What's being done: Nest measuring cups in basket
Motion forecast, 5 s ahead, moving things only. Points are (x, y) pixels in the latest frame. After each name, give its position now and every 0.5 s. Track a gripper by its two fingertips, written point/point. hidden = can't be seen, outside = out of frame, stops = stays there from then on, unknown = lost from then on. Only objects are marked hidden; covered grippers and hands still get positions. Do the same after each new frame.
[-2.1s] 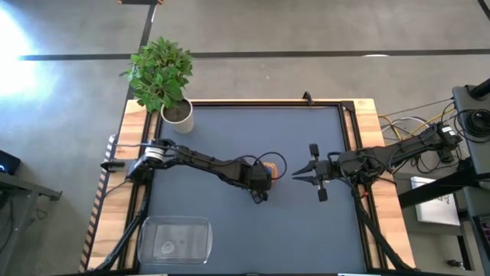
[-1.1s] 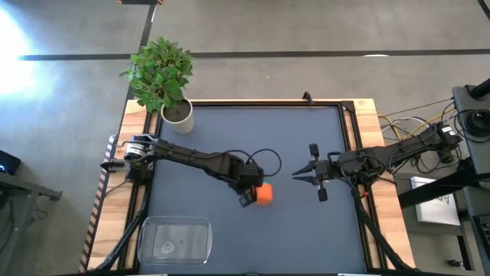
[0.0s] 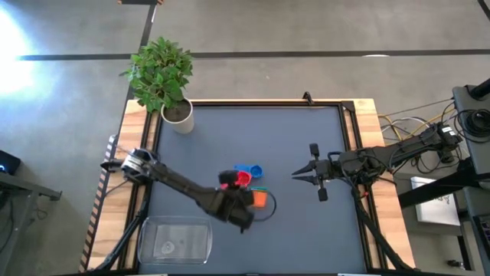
orange measuring cup: (255, 199) (256, 204) (257, 209) (255, 217) stops
yellow measuring cup: (253, 194) (254, 197) (255, 202) (253, 213) stops
teal measuring cup: (254, 189) (256, 191) (260, 198) (260, 210) (258, 214) stops
robot's left gripper: (243, 189)/(243, 190) (243, 196)/(243, 197) (243, 197)/(243, 199) (239, 202)/(240, 208) (237, 201)/(238, 213) (229, 191)/(231, 203) (228, 195)/(231, 207) (228, 198)/(230, 210) (231, 197)/(233, 209) stops
robot's right gripper: (293, 177)/(293, 175) (293, 177)/(292, 175) (293, 177)/(292, 175) (292, 177)/(292, 175) (293, 177)/(292, 175) (286, 184)/(286, 182) (284, 205)/(284, 204) (276, 215)/(276, 215) (268, 209)/(268, 209) (260, 202)/(260, 202) (260, 197)/(260, 197)

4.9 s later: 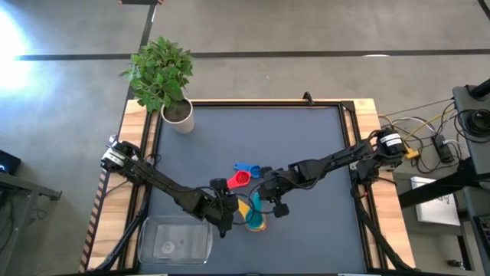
red measuring cup: (237, 180) (237, 180) (237, 180) (237, 180) (237, 180) (237, 180) (237, 180) (237, 180) (236, 179) (237, 188) (250, 213)
robot's left gripper: (234, 196)/(236, 208) (234, 195)/(236, 207) (235, 194)/(237, 206) (235, 192)/(237, 204) (226, 189)/(229, 201) (227, 179)/(231, 190) (230, 177)/(234, 191) (231, 185)/(233, 191) (228, 181)/(229, 186) (227, 189)/(227, 195) (240, 208)/(236, 213)
robot's right gripper: (259, 199)/(259, 199) (267, 195)/(267, 195) (258, 199)/(258, 199) (248, 205)/(248, 205) (259, 195)/(259, 195) (270, 183)/(270, 183) (273, 181)/(273, 181) (273, 181)/(273, 181) (274, 182)/(274, 182) (274, 182)/(274, 182) (275, 174)/(275, 174)

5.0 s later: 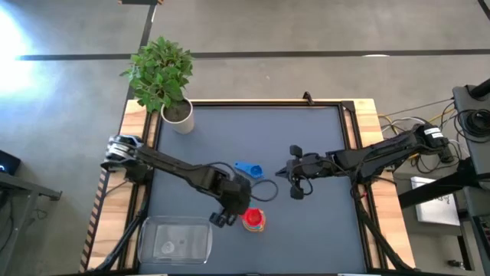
blue measuring cup: (250, 169) (250, 169) (250, 169) (250, 169) (250, 169) (250, 169) (250, 169) (250, 176) (250, 193) (250, 210) (249, 214)
robot's left gripper: (240, 208)/(236, 213) (243, 207)/(239, 213) (243, 194)/(237, 203) (244, 190)/(237, 201) (248, 165)/(243, 177) (247, 159)/(243, 172) (247, 162)/(244, 172) (244, 162)/(242, 168) (239, 181)/(236, 187) (246, 201)/(241, 206) (248, 205)/(242, 211)
robot's right gripper: (275, 174)/(275, 174) (279, 172)/(279, 172) (280, 174)/(280, 174) (280, 174)/(280, 174) (280, 174)/(280, 174) (280, 174)/(280, 174) (280, 174)/(280, 174) (280, 174)/(280, 174) (286, 168)/(286, 168) stops

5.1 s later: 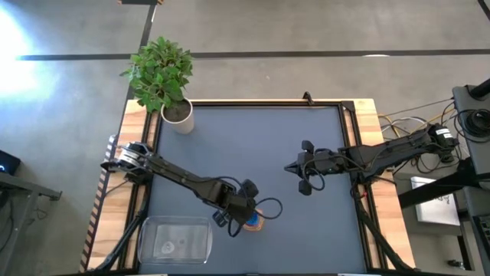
orange measuring cup: (251, 215) (253, 216) (254, 216) (255, 216) (257, 213) (257, 207) (248, 204) (231, 209) (205, 219) (186, 231) (178, 241)
yellow measuring cup: (251, 214) (253, 215) (254, 215) (255, 214) (257, 211) (257, 206) (248, 203) (230, 209) (204, 217) (184, 230) (177, 238)
teal measuring cup: (250, 213) (252, 214) (253, 214) (254, 213) (256, 211) (256, 205) (247, 202) (229, 208) (203, 217) (183, 229) (177, 237)
red measuring cup: (250, 212) (252, 213) (253, 213) (254, 213) (256, 210) (256, 204) (247, 201) (228, 208) (202, 216) (182, 228) (177, 236)
blue measuring cup: (249, 214) (251, 215) (253, 215) (253, 214) (256, 209) (254, 204) (246, 202) (227, 207) (201, 215) (181, 227) (180, 235)
robot's left gripper: (247, 204)/(240, 211) (246, 202)/(237, 215) (247, 203)/(238, 217) (248, 201)/(240, 215) (244, 205)/(242, 210) (243, 200)/(241, 206) (235, 196)/(233, 202) (217, 202)/(215, 209) (192, 213)/(191, 220) (172, 224)/(170, 231) (168, 231)/(167, 238)

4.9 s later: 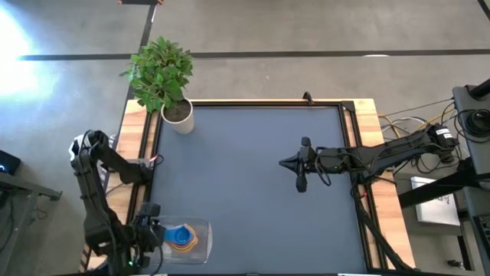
orange measuring cup: (178, 238) (178, 251) (178, 249) (179, 249) (180, 245) (185, 230) (193, 208) (201, 194) (211, 191) (218, 188) (225, 185)
yellow measuring cup: (177, 237) (179, 245) (179, 243) (179, 243) (182, 238) (187, 224) (193, 201) (201, 188) (210, 186) (217, 184) (224, 182)
teal measuring cup: (176, 236) (179, 241) (180, 239) (180, 239) (181, 234) (184, 219) (190, 198) (198, 185) (206, 183) (214, 181) (222, 179)
red measuring cup: (175, 235) (183, 237) (185, 236) (187, 236) (190, 232) (196, 217) (201, 196) (208, 182) (216, 179) (222, 174) (228, 171)
blue measuring cup: (175, 235) (200, 236) (193, 242) stops
robot's left gripper: (166, 231)/(165, 238) (172, 237)/(172, 237) (172, 234)/(172, 234) (171, 235)/(171, 236) (172, 230)/(171, 230) (177, 215)/(177, 216) (184, 194)/(184, 194) (193, 183)/(193, 184) (201, 182)/(201, 183) (208, 178)/(208, 178) (215, 174)/(215, 174)
robot's right gripper: (279, 163)/(279, 163) (279, 162)/(279, 162) (279, 162)/(279, 162) (279, 162)/(279, 162) (279, 162)/(279, 162) (279, 162)/(279, 162) (280, 163)/(280, 163) (263, 173)/(263, 173) (244, 179)/(242, 171) (238, 184)/(236, 172) (240, 184)/(239, 172)

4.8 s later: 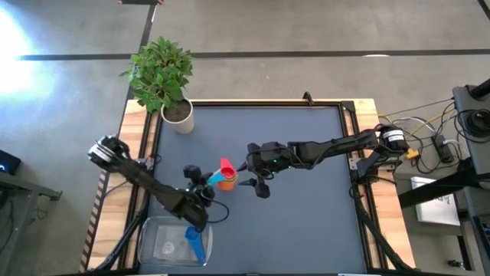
yellow measuring cup: (222, 180) (227, 184) (225, 190) stops
teal measuring cup: (220, 177) (224, 182) (222, 188) stops
red measuring cup: (227, 169) (230, 173) (234, 187) stops
blue measuring cup: (195, 242) (195, 242) (195, 242) (195, 242) (195, 242) (195, 241) (196, 241) (197, 235) (200, 234) stops
robot's left gripper: (213, 174)/(213, 174) (215, 180)/(215, 182) (214, 182)/(215, 191) (203, 180)/(205, 194) (196, 205)/(198, 217) (179, 229)/(183, 237) (180, 233)/(186, 240) (179, 231)/(187, 237) (183, 235)/(189, 241) (188, 235)/(192, 241) (194, 232)/(195, 238)
robot's right gripper: (239, 183)/(237, 171) (241, 184)/(240, 173) (242, 184)/(240, 173) (243, 188)/(241, 176) (246, 191)/(244, 180) (250, 201)/(247, 190) (252, 202)/(248, 191) (254, 209)/(250, 198) (257, 214)/(252, 203) stops

